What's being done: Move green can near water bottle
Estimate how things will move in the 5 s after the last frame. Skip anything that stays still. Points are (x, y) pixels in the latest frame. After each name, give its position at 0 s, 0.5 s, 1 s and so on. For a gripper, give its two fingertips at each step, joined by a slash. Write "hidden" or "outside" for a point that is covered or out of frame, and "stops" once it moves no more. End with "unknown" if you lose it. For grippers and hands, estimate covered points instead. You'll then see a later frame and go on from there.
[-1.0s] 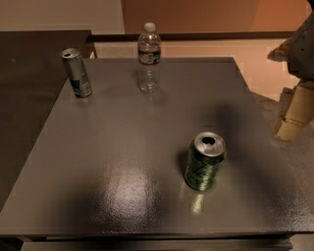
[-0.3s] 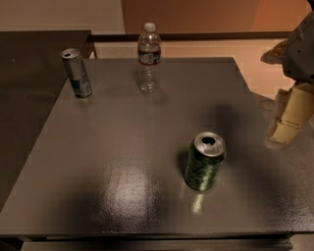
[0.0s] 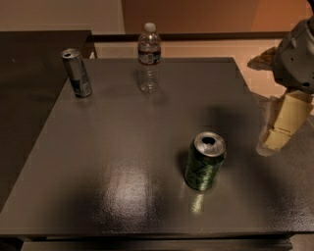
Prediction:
green can: (205, 161) (205, 161) (205, 161) (205, 161) (205, 162) (200, 150) (189, 126) (179, 108) (172, 92) (170, 83) (170, 81)
robot gripper with tan fingers: (248, 65)/(262, 153) (222, 82)/(250, 175) (200, 102)/(239, 196) (192, 118)/(227, 198) (188, 138)/(206, 180) (184, 129)/(197, 163) (175, 104)/(183, 136) (170, 83)/(170, 113) (163, 70)/(160, 94) (162, 62)/(159, 84) (162, 60)/(159, 80)

